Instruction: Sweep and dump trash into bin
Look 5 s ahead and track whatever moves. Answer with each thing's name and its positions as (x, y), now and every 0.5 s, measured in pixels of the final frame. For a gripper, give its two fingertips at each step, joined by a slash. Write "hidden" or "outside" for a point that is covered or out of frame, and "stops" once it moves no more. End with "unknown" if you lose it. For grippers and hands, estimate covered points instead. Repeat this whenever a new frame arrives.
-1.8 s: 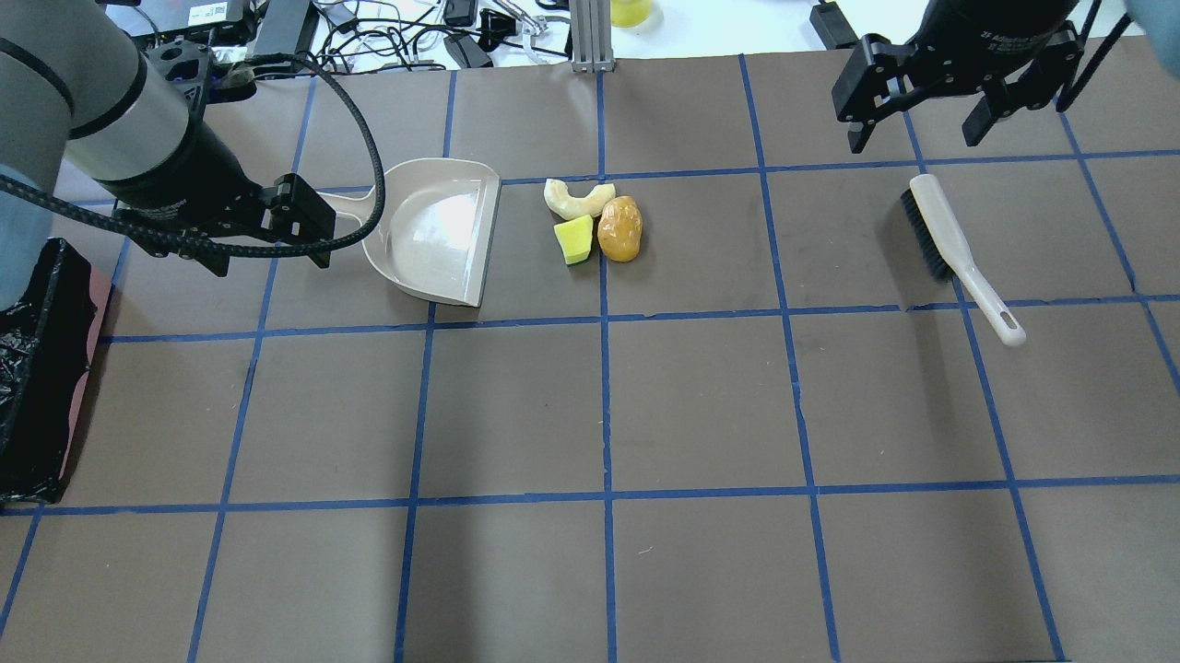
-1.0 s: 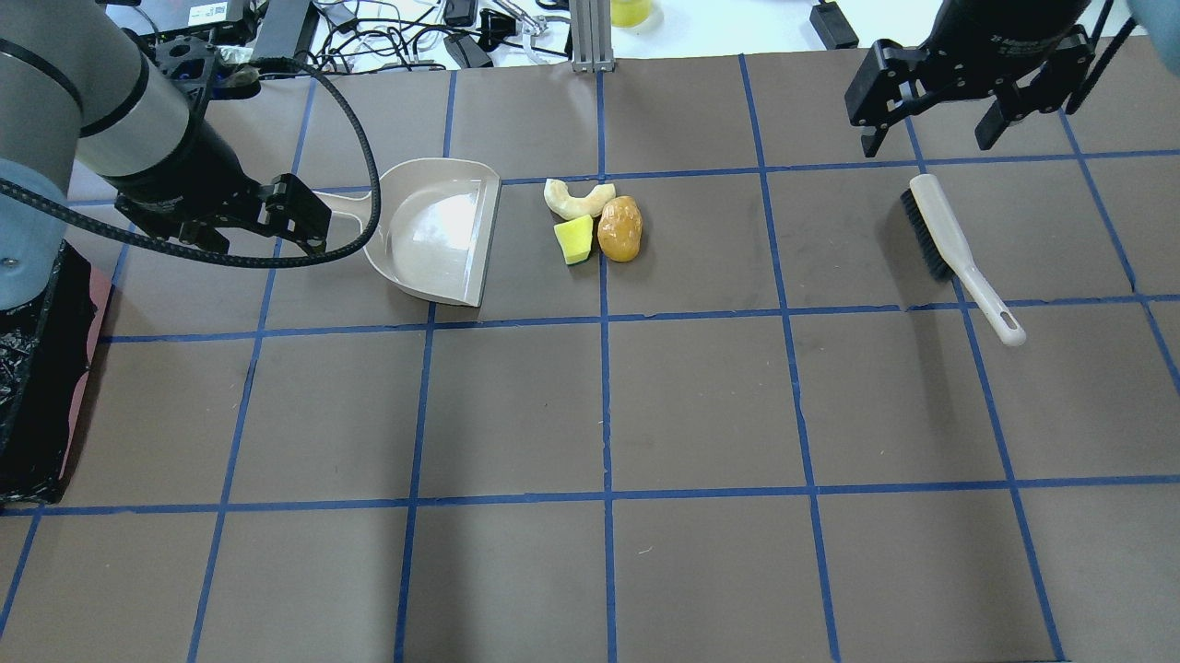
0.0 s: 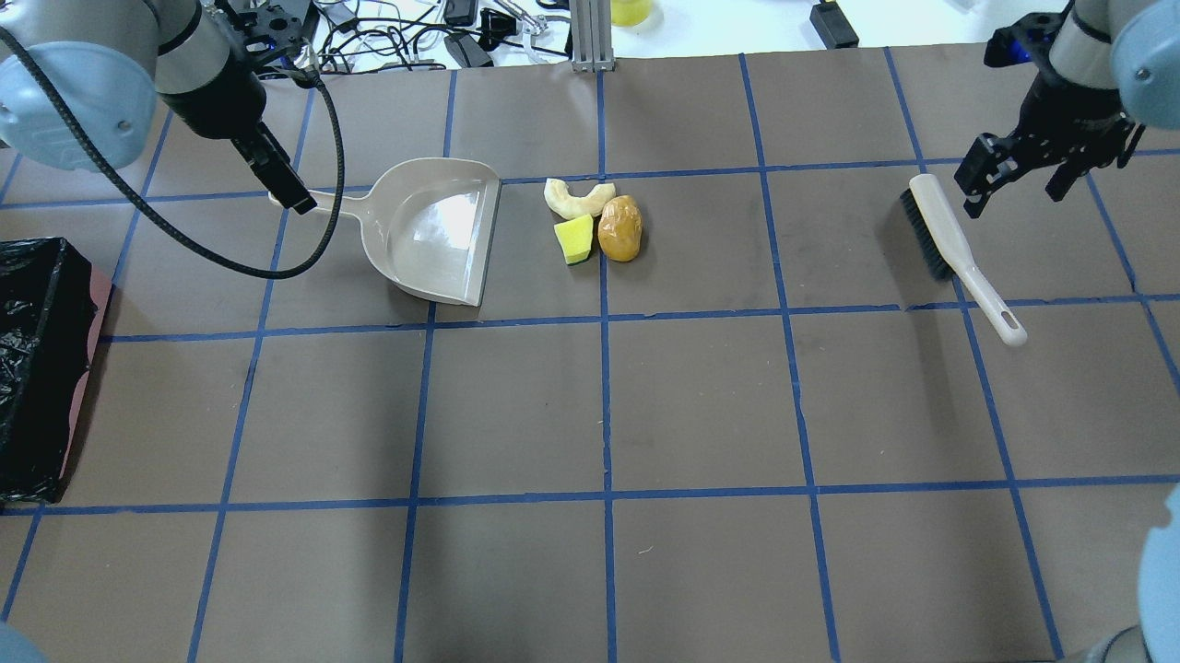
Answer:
white hand brush with black bristles: (955, 250) (955, 250) (955, 250) (955, 250) (947, 252) (950, 248) (912, 234) (847, 227) (749, 231) (663, 234) (641, 232)
robot's left gripper: (276, 160)/(312, 211) (271, 135)/(283, 190) (300, 155)/(298, 206) (315, 174)/(310, 223) (320, 180)/(315, 227) (323, 189)/(319, 228) (324, 201)/(322, 220) stops
robot's right gripper: (973, 213)/(1050, 198) (957, 289)/(1022, 270) (966, 316)/(1028, 299) (971, 323)/(1021, 309) (983, 324)/(1007, 317) (988, 321)/(1007, 316) (948, 303)/(970, 301) (830, 299)/(852, 298) (740, 308)/(762, 307) (664, 313)/(684, 312) (635, 310)/(654, 309)

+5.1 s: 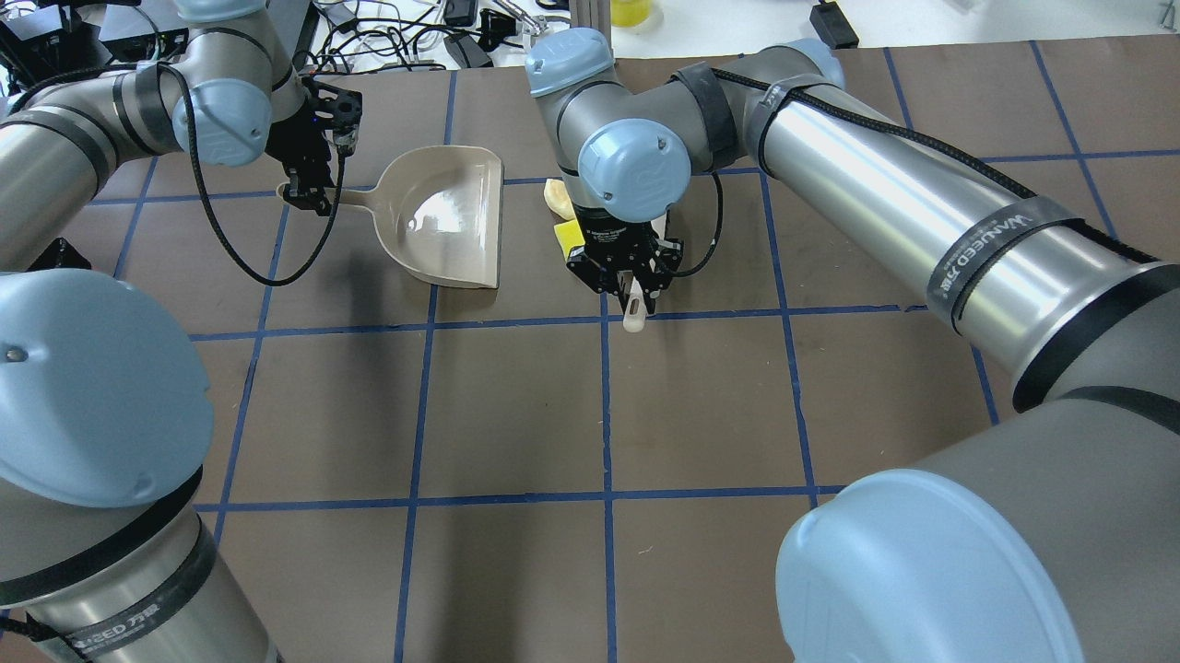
beige dustpan: (428, 215) (428, 215) (428, 215) (428, 215) (428, 213) (428, 211) (429, 209) (432, 206) (399, 202) (337, 198) (245, 208)
white hand brush with black bristles: (638, 232) (609, 232) (580, 232) (547, 233) (506, 241) (476, 245) (476, 235) (487, 215) (588, 199) (764, 186) (896, 187)
pale curved pastry piece: (579, 199) hidden hidden hidden hidden hidden hidden hidden hidden hidden (291, 179)
yellow sponge piece: (573, 239) (547, 239) (520, 239) (486, 234) (446, 233) hidden hidden (420, 214) (384, 211) (316, 206) (223, 214)
robot's left gripper: (332, 199)/(330, 217) (333, 199)/(330, 217) (335, 199)/(332, 217) (335, 199)/(332, 216) (335, 198)/(332, 216) (333, 196)/(330, 214) (333, 195)/(330, 213) (339, 193)/(336, 211) (342, 188)/(340, 206) (282, 182)/(279, 200) (144, 180)/(134, 200)
robot's right gripper: (632, 310)/(652, 309) (607, 310)/(626, 311) (562, 307)/(581, 309) (525, 307)/(544, 309) (481, 319)/(500, 322) (457, 323)/(476, 326) (419, 310)/(439, 314) (443, 286)/(464, 290) (585, 228)/(607, 230) (776, 218)/(798, 220) (928, 254)/(950, 255)

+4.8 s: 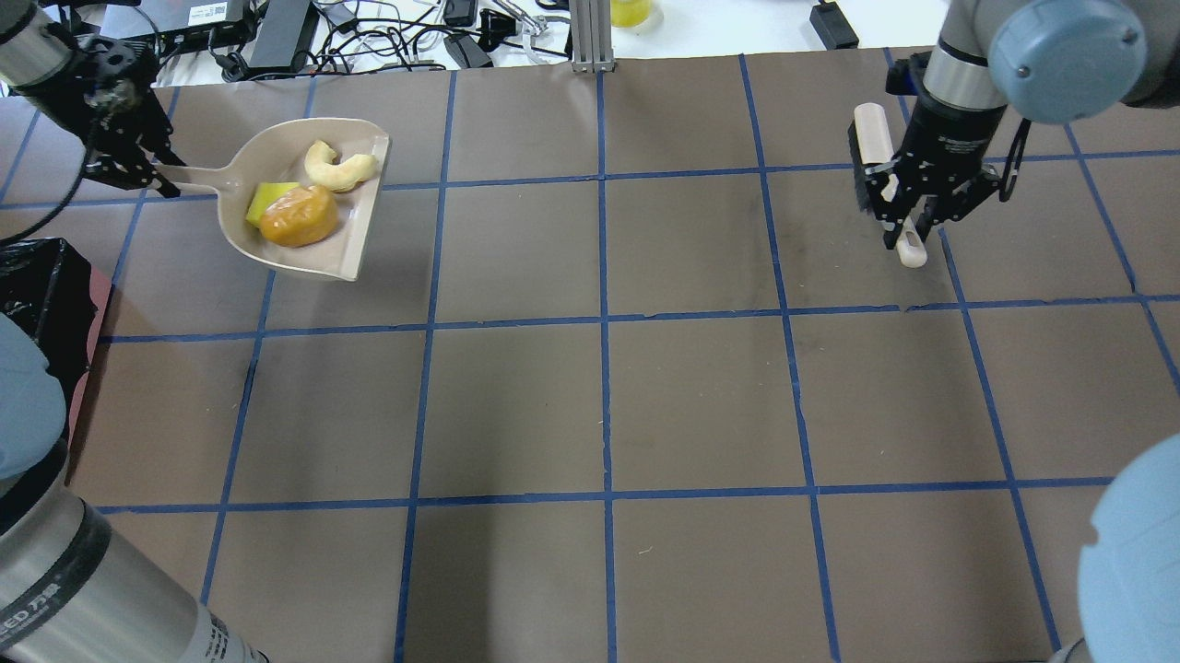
beige dustpan: (295, 195) (143, 234) hidden hidden hidden hidden hidden hidden hidden hidden hidden
white hand brush with black bristles: (881, 177) (925, 206) (946, 224) (953, 234) (956, 240) stops
pale curved pastry piece: (339, 168) (195, 201) hidden hidden hidden hidden hidden hidden hidden hidden hidden
yellow sponge piece: (271, 203) (127, 236) hidden hidden hidden hidden hidden hidden hidden hidden hidden
golden-brown potato: (299, 215) (137, 257) hidden hidden hidden hidden hidden hidden hidden hidden hidden
robot's left gripper: (195, 180)/(186, 199) (42, 195)/(28, 217) outside outside outside outside outside outside outside outside outside
robot's right gripper: (887, 243)/(910, 244) (966, 277)/(987, 277) (965, 294)/(985, 292) (975, 301)/(995, 300) (982, 307)/(1002, 306) (979, 309)/(1018, 305) (982, 293)/(1032, 288) (1022, 248)/(1099, 240) (994, 167)/(1096, 163) (834, 160)/(938, 161) (800, 177)/(905, 177)

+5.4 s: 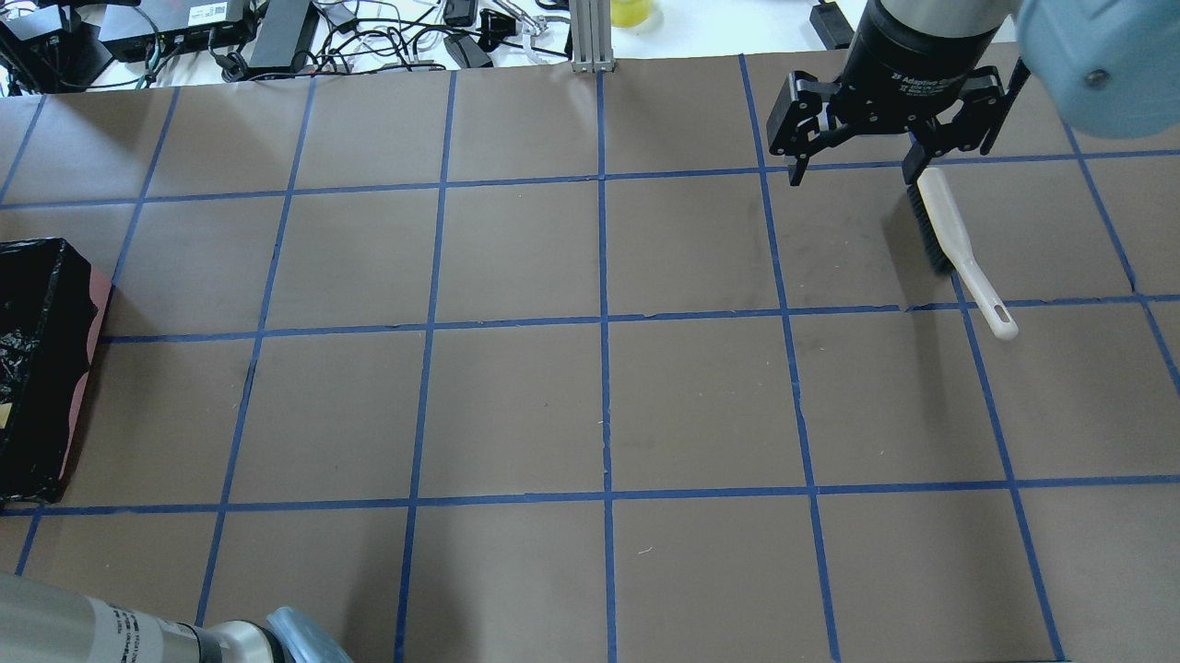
beige dustpan: hidden hidden hidden hidden hidden hidden hidden (50, 216) (225, 159) (337, 157) (383, 178)
robot's left gripper: outside outside outside outside outside outside outside outside (106, 114)/(95, 140) (224, 139)/(218, 161) (280, 160)/(276, 180)

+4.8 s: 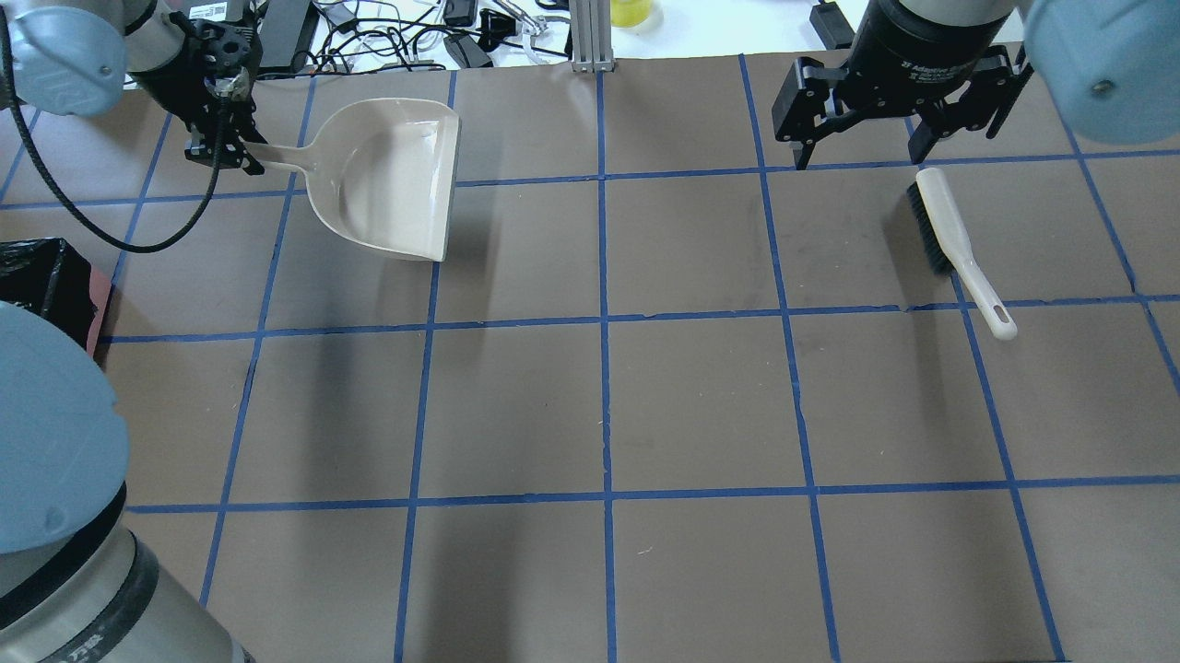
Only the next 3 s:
beige dustpan: (372, 175) (406, 185) (424, 211) (430, 224) stops
robot's left gripper: (265, 155)/(260, 175) (309, 174)/(306, 192) (330, 198)/(327, 215) (336, 208)/(332, 225) (330, 180)/(326, 221) (344, 149)/(357, 196) (316, 152)/(356, 197)

